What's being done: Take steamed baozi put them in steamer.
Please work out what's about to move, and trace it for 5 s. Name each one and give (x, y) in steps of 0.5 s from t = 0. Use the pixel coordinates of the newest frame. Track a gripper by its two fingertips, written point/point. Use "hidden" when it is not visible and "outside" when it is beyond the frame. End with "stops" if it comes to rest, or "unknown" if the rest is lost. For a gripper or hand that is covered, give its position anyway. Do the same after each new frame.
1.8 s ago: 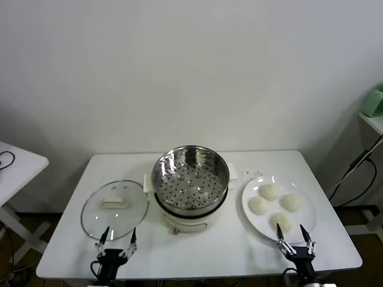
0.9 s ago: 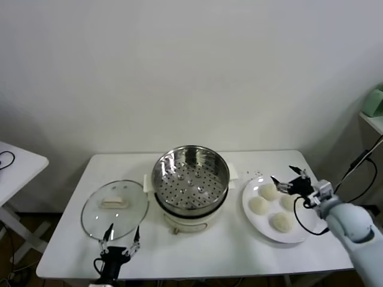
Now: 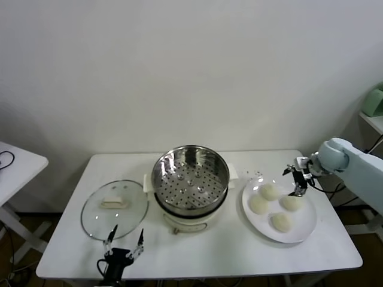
white baozi: (269, 192) (269, 192) (269, 192) (267, 191) (266, 177) (239, 163) (205, 150) (192, 156) (188, 163) (188, 165) (189, 167)
robot's right gripper: (283, 177)/(288, 197) (273, 180)/(279, 199) (267, 182)/(272, 201) (266, 184)/(271, 199) (263, 171)/(269, 184) (232, 138)/(242, 152) (191, 143)/(207, 152) (182, 155)/(197, 159) (178, 162)/(195, 166) (179, 157)/(200, 163) (212, 149)/(234, 158)

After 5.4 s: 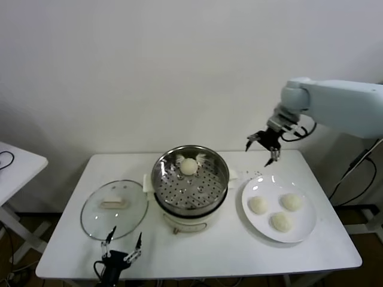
white baozi: (259, 205) (259, 205) (259, 205) (258, 205) (257, 205) (250, 197) (232, 180) (214, 162) (196, 163) (177, 176) (169, 182)
robot's right gripper: (250, 154)/(267, 171) (264, 177)/(272, 198) (261, 191)/(267, 212) (259, 195)/(264, 215) (257, 196)/(261, 213) (260, 195)/(264, 210) (262, 165)/(269, 180) (222, 145)/(228, 162) (185, 160)/(190, 176) (169, 173)/(173, 188) (166, 173)/(171, 191)

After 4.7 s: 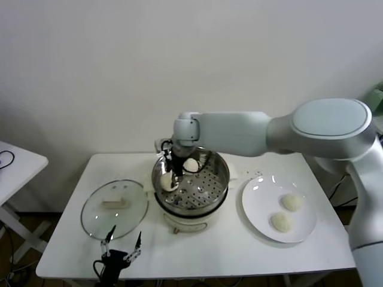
white baozi: (282, 222) (282, 222) (282, 222) (282, 222) (282, 222) (282, 222) (281, 220) (279, 213) (261, 175) (217, 171) (199, 193)
robot's right gripper: (167, 175)/(171, 190) (169, 170)/(175, 191) (215, 159)/(224, 180) (267, 181)/(278, 203) (282, 203)/(292, 226) (281, 209)/(289, 232) (278, 214)/(286, 233) (274, 205)/(282, 222) (256, 162)/(269, 178) (204, 169)/(223, 180) (187, 194)/(206, 199)

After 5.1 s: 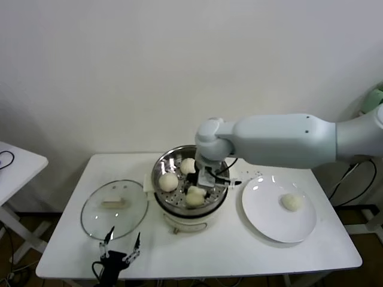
white baozi: (291, 202) (291, 202) (291, 202) (291, 202) (291, 202) (291, 202) (291, 202) (285, 186) (263, 165) (231, 162) (214, 171)
robot's right gripper: (186, 196)/(205, 201) (179, 198)/(203, 203) (204, 173)/(228, 182) (263, 159)/(279, 177) (294, 180)/(306, 200) (296, 190)/(305, 210) (289, 193)/(296, 210) (285, 184)/(291, 199) (260, 144)/(267, 160) (223, 147)/(230, 164) (213, 165)/(220, 181)

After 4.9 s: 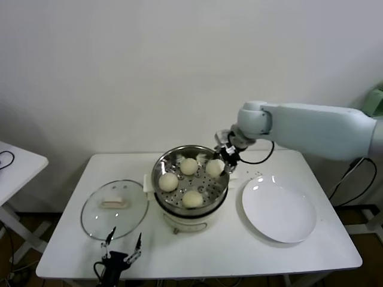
white baozi: (215, 169) (211, 178) stops
robot's left gripper: (114, 228)/(139, 233) (114, 228)/(138, 233) (114, 226)/(139, 231) (113, 224)/(137, 229) (111, 221)/(135, 226) (100, 214)/(126, 217) (91, 202)/(111, 211) (98, 198)/(108, 209) (106, 195)/(113, 208) (109, 189)/(114, 202) (113, 189)/(115, 197)
robot's right gripper: (214, 162)/(221, 178) (209, 170)/(216, 188) (214, 154)/(221, 175) (235, 126)/(233, 149) (258, 122)/(244, 141) (292, 157)/(271, 166) (317, 201)/(294, 203) (326, 212)/(302, 212) (329, 217)/(306, 216) stops

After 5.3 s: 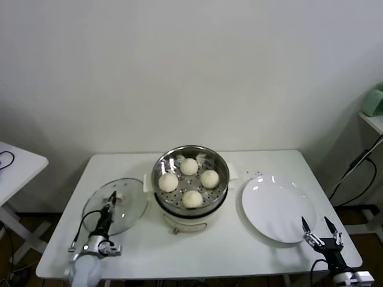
glass lid with cream handle: (116, 207) (108, 202) (98, 182) (111, 168) (133, 165) (163, 171) (186, 173) (191, 175) stops
robot's left gripper: (113, 191)/(114, 195) (110, 189)/(111, 190) (96, 171)/(97, 172) (94, 149)/(95, 150) (128, 144)/(129, 146) (163, 147)/(164, 149) (184, 153)/(184, 155) (193, 153)/(193, 155) (191, 155)/(191, 157) stops
robot's right gripper: (329, 219)/(305, 218) (329, 218)/(305, 216) (327, 216)/(304, 215) (325, 216)/(302, 216) (323, 216)/(299, 216) stops

